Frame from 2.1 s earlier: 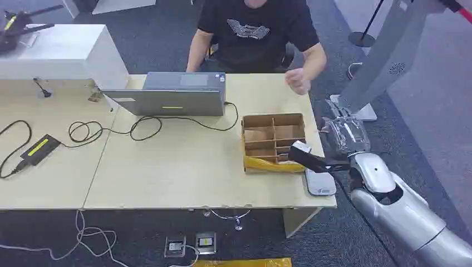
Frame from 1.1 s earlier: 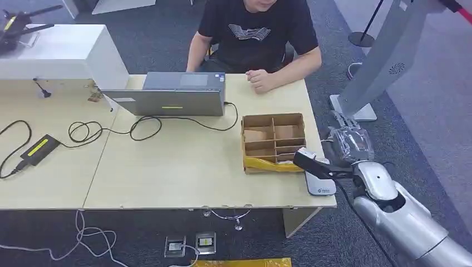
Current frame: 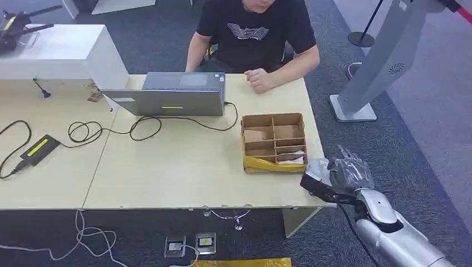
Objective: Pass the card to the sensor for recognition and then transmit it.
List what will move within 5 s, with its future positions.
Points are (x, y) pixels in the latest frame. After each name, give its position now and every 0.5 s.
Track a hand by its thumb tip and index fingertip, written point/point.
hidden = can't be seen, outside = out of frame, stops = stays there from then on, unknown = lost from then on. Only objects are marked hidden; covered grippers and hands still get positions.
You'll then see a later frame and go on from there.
tan patterned card: (331, 170) (333, 171) (337, 171) (346, 180) (362, 156) (369, 121) (356, 110) (331, 112) (315, 111) (291, 103) (266, 94)
robot hand: (333, 169)/(333, 159) (336, 171)/(335, 164) (340, 172)/(340, 163) (352, 180)/(354, 172) (367, 157)/(370, 148) (371, 121)/(372, 111) (358, 110)/(359, 101) (334, 111)/(337, 102) (328, 115)/(327, 105) (327, 121)/(325, 108) (327, 126)/(324, 110)
human hand on the right: (245, 73)/(248, 79) (245, 74)/(248, 80) (244, 76)/(247, 82) (244, 75)/(247, 81) (244, 74)/(247, 80) (285, 77)/(286, 86) (345, 87)/(338, 99) (340, 98)/(326, 108) (321, 99)/(310, 108) (291, 93)/(285, 101) (261, 87)/(261, 95)

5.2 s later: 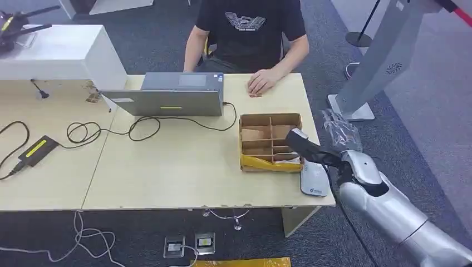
robot hand: (327, 128)/(323, 111) (333, 111)/(327, 95) (319, 127)/(310, 109) (308, 142)/(298, 125) (304, 146)/(295, 126) (300, 149)/(292, 126) (298, 148)/(291, 125) (295, 150)/(287, 128) (291, 153)/(283, 131) (293, 155)/(285, 133) (293, 156)/(285, 135)

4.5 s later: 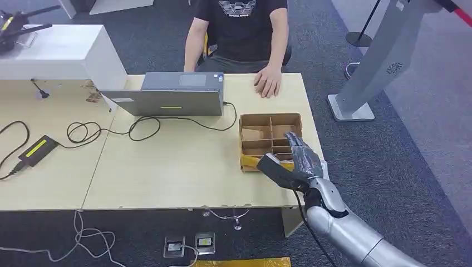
light brown card: (286, 150) (286, 150) hidden hidden hidden (286, 123) (286, 117) (294, 118) (296, 94) (266, 91) (261, 92)
cardboard divider box: (271, 142) (271, 142) (271, 148) (272, 152) stops
robot hand: (293, 155)/(285, 133) (293, 156)/(285, 135) (287, 158)/(285, 145) (282, 156)/(285, 149) (286, 138)/(288, 131) (288, 122)/(288, 116) (290, 117)/(286, 112) (296, 119)/(296, 112) (311, 115)/(309, 98) (322, 114)/(322, 96) (388, 113)/(391, 96)
human hand on the right: (255, 83)/(257, 92) (255, 83)/(257, 92) (255, 83)/(257, 92) (255, 83)/(258, 92) (256, 83)/(259, 91) (258, 79)/(263, 87) (273, 80)/(280, 87) (291, 105)/(296, 110) (289, 88)/(293, 91) (269, 88)/(268, 93) (260, 87)/(263, 94)

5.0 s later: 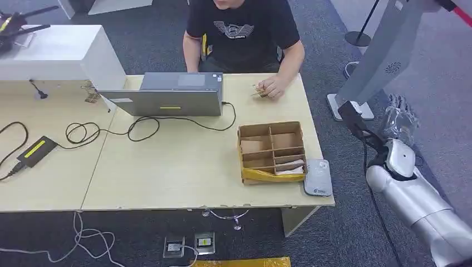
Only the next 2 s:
light brown card: (261, 92) (262, 91) (261, 90) (268, 83) (288, 148)
robot hand: (388, 113)/(391, 96) (461, 178)/(471, 164) outside outside outside
human hand on the right: (260, 87)/(263, 94) (261, 87)/(263, 94) (267, 84)/(264, 93) (275, 75)/(273, 83) (292, 144)/(297, 148)

